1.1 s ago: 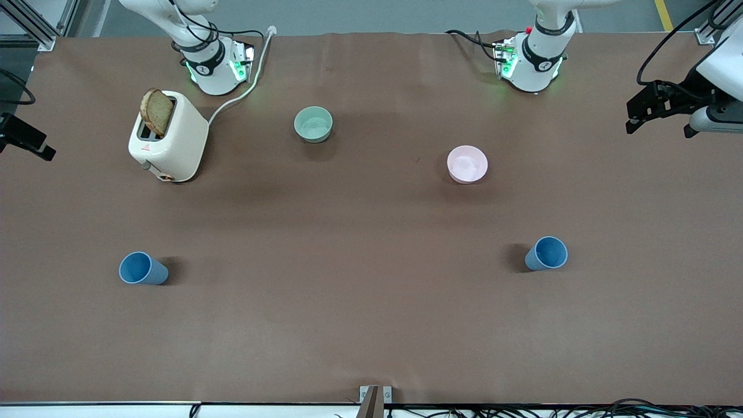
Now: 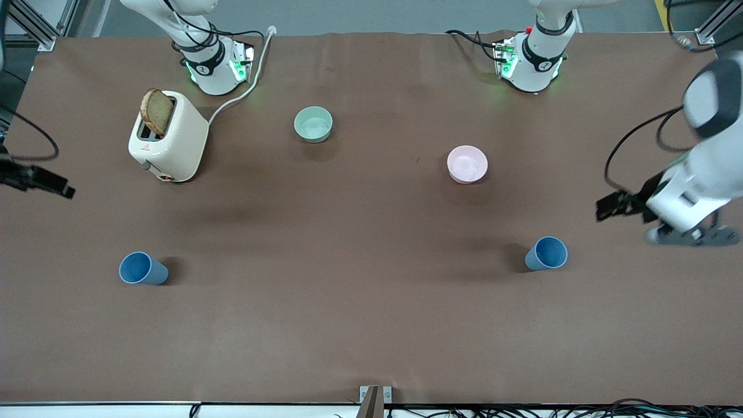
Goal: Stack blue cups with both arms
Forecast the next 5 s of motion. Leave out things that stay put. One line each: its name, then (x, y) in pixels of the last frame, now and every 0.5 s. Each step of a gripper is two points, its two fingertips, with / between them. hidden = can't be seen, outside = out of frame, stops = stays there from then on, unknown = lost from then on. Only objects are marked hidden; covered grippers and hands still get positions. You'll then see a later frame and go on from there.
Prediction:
blue cup: (143, 269) (143, 269) (143, 269) (143, 269) (143, 269) (137, 267) (161, 251) (250, 208) (331, 184) (370, 192) (371, 198)
blue cup: (547, 253) (547, 253) (532, 250) (489, 239) (446, 228) (395, 219) (370, 221) stops
robot's left gripper: (601, 217)/(643, 218) (557, 251)/(589, 251) (554, 251)/(569, 251) (558, 252)/(560, 252) (469, 230)/(470, 230) (403, 213)/(404, 212) (379, 215)/(381, 214) (382, 232)/(407, 219) (516, 216)/(556, 203) (613, 179)/(663, 173) (637, 141)/(691, 138)
robot's right gripper: (29, 187)/(71, 194) (83, 252)/(117, 258) (101, 266)/(133, 269) (112, 267)/(138, 270) (129, 271)/(133, 271) (112, 267)/(114, 267) (144, 252)/(146, 252) (234, 207)/(235, 207) (342, 171)/(343, 171) (356, 195)/(358, 195) (355, 200)/(356, 201)

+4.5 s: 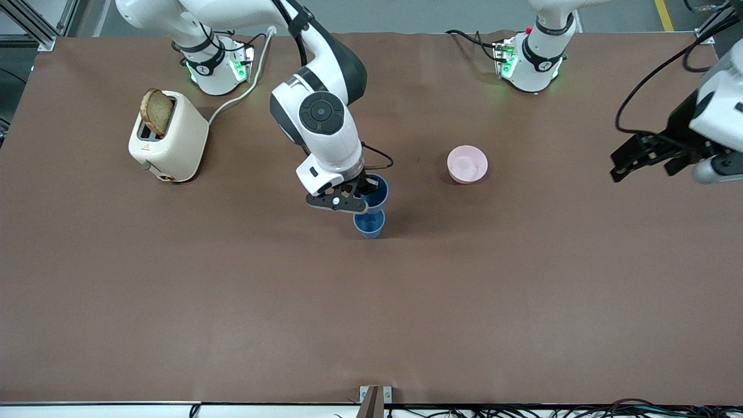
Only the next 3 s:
blue cup: (371, 193) (371, 199) (370, 204) (370, 211) (369, 217) stops
robot's left gripper: (616, 177)/(666, 172) (637, 140)/(690, 136) (630, 135)/(683, 132) (621, 128)/(673, 129) stops
robot's right gripper: (356, 195)/(358, 195) (355, 200)/(356, 201) (356, 205)/(357, 205) (352, 205)/(360, 207) (327, 202)/(360, 208) (164, 179)/(203, 196) (23, 161)/(70, 170)

